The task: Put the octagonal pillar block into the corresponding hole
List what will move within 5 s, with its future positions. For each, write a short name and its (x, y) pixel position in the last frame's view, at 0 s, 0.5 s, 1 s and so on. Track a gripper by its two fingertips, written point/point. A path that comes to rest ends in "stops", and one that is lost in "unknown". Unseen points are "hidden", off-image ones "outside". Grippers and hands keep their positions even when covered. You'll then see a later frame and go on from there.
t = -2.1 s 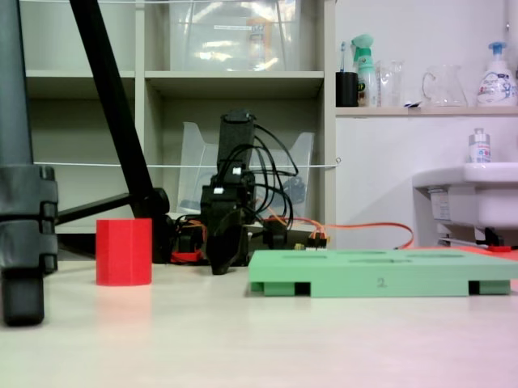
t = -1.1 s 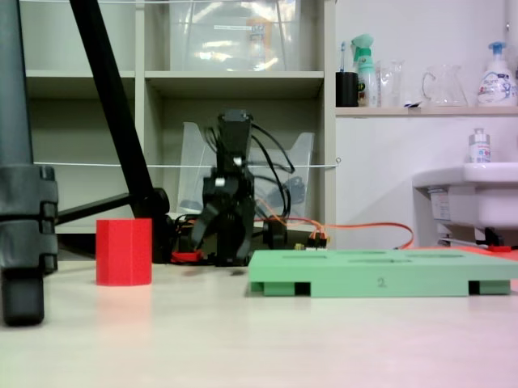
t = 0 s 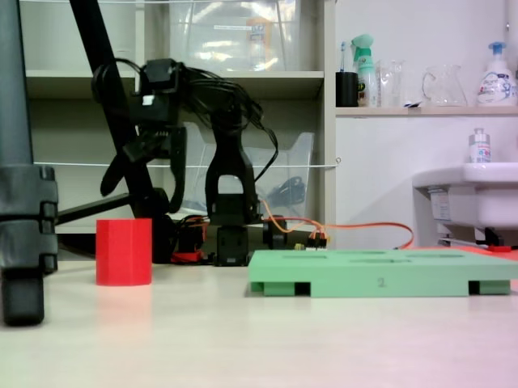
red octagonal block: (124, 252) (124, 252) (124, 252) (129, 249) (160, 237) (282, 219) (404, 200) (427, 213) (433, 222) stops
gripper: (109, 206)/(164, 208) (94, 221)/(149, 222) (91, 240)/(146, 240) (101, 244)/(150, 244) (129, 197)/(176, 199) (294, 164)/(336, 158) (380, 195)/(423, 182) (401, 203)/(444, 188) (407, 218)/(450, 203) (406, 224)/(451, 208) (409, 235)/(454, 219)

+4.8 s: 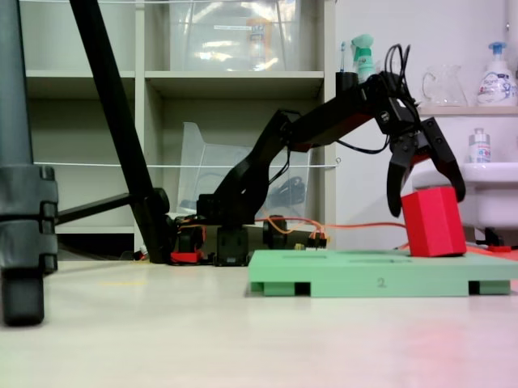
red octagonal block: (433, 223) (435, 225) (438, 225) (442, 223) (443, 222) (434, 226) (432, 226) (430, 222) (431, 225) (431, 226) (425, 217)
gripper: (409, 231)/(454, 214) (410, 241)/(455, 226) (412, 239)/(456, 226) (430, 236)/(468, 226) (415, 235)/(455, 225) (399, 232)/(439, 224) (398, 229)/(441, 220) (397, 222)/(441, 210) (397, 231)/(442, 220) (399, 234)/(443, 222) (393, 213)/(438, 200)

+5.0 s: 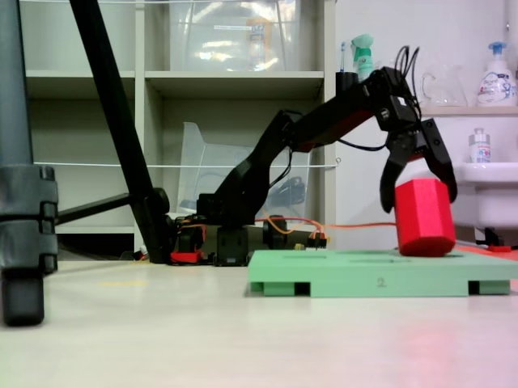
red octagonal block: (425, 217) (420, 213) (418, 215) (417, 221) (428, 226) (437, 229) (435, 240) (434, 247) stops
gripper: (393, 213)/(438, 200) (391, 205)/(434, 195) (389, 213)/(431, 205) (382, 225)/(426, 218) (405, 230)/(448, 220) (420, 239)/(462, 226) (410, 242)/(456, 228) (398, 189)/(441, 175) (270, 69)/(297, 97) (216, 165)/(229, 196) (224, 256)/(225, 278)

